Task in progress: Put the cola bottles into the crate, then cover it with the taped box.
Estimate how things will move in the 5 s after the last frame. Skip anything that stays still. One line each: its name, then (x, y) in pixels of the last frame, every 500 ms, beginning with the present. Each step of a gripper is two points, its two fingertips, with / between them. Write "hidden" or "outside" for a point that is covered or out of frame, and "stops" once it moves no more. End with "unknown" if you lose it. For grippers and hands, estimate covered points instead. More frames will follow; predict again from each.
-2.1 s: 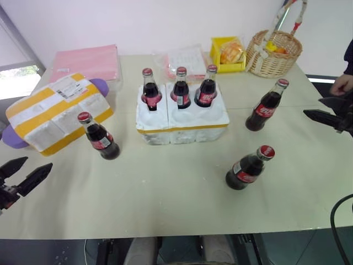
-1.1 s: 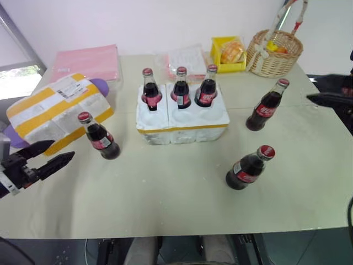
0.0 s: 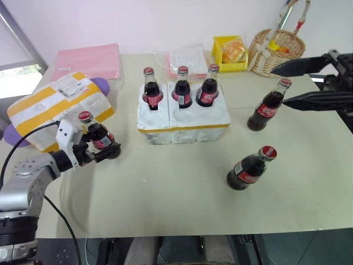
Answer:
glass cola bottle: (101, 137) (102, 127) (131, 81) (150, 88) (158, 104) (159, 109) (159, 109) (157, 110) stops
glass cola bottle: (249, 170) (252, 170) (254, 169) (253, 168) (254, 167) (255, 167) (255, 167) (252, 166) (252, 166) (253, 166) (257, 153)
white foam box with yellow tape: (60, 113) (61, 110) (63, 109) (63, 109) (65, 108) (66, 108) (68, 108) (65, 110) stops
left gripper: (106, 131)/(121, 145) (106, 123)/(121, 135) (140, 83)/(151, 97) (158, 90)/(166, 102) (164, 104)/(170, 118) (149, 93)/(152, 117) (130, 87)/(130, 114) (149, 109)/(147, 138) (159, 109)/(155, 136) (161, 108)/(158, 134) (159, 108)/(158, 135)
right gripper: (270, 72)/(282, 102) (266, 81)/(278, 114) (263, 85)/(273, 116) (264, 85)/(271, 115) (265, 84)/(268, 113) (283, 92)/(282, 118) (307, 101)/(300, 124) (292, 160)/(284, 184) (261, 161)/(253, 182) (240, 155)/(233, 174) (242, 144)/(236, 159)

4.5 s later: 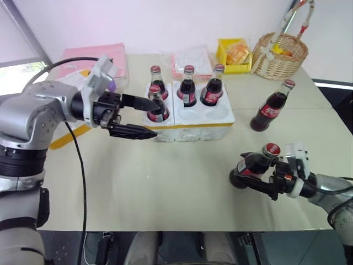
glass cola bottle: (157, 110) (156, 110) (156, 110) (151, 110) (148, 110) stops
glass cola bottle: (253, 166) (257, 153) (218, 77) (188, 95) (181, 107) stops
glass cola bottle: (271, 107) (269, 107) (271, 106) (267, 104) (263, 104) (263, 104) (263, 104) (263, 104) (261, 103) (249, 90) (224, 90)
white foam box with yellow tape: (65, 110) (63, 110) (62, 110) (58, 112) (55, 113) stops
left gripper: (161, 108)/(158, 134) (159, 108)/(158, 135) (147, 109)/(149, 135) (139, 108)/(145, 133) (138, 105)/(145, 131) (144, 101)/(151, 127) (148, 98)/(153, 123) (148, 98)/(154, 123) (149, 100)/(155, 126) (147, 100)/(154, 126) (145, 100)/(152, 126)
right gripper: (240, 155)/(233, 174) (242, 144)/(236, 159) (202, 73)/(196, 87) (179, 93)/(172, 105) (173, 95)/(164, 115) (228, 100)/(214, 115) (274, 109)/(252, 115) (267, 100)/(249, 105) (261, 97)/(247, 102) (245, 85)/(233, 91) (218, 86)/(208, 96)

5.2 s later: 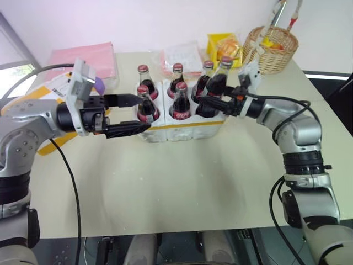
glass cola bottle: (214, 90) (209, 103) (208, 106) (210, 106) (213, 107) stops
white foam box with yellow tape: (54, 114) (54, 114) (54, 114) (56, 113) (60, 111) (60, 110) (59, 106) (59, 79) (90, 29) (154, 37) (183, 68)
left gripper: (144, 100)/(152, 125) (144, 101)/(152, 127) (97, 113)/(113, 139) (39, 140)/(57, 157) (9, 153)/(19, 163) (19, 131)/(24, 143) (20, 123)/(24, 132) (15, 99)/(19, 106) (31, 46)/(34, 54) (88, 40)/(89, 48) (122, 58)/(123, 65)
right gripper: (207, 86)/(198, 98) (203, 93)/(193, 109) (228, 90)/(219, 111) (244, 86)/(240, 111) (238, 82)/(237, 110) (236, 80)/(234, 108) (237, 80)/(235, 107) (245, 80)/(241, 106) (256, 84)/(250, 108) (259, 85)/(250, 107) (258, 86)/(249, 107)

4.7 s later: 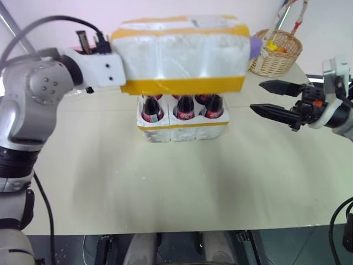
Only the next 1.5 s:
white foam box with yellow tape: (181, 56) (184, 75) (186, 86) (184, 87)
left gripper: (115, 51)/(116, 59) (126, 62)/(126, 71) (123, 74)/(125, 91) (101, 83)/(106, 104)
right gripper: (259, 84)/(250, 106) (259, 86)/(249, 107) (263, 87)/(253, 107) (265, 89)/(256, 107)

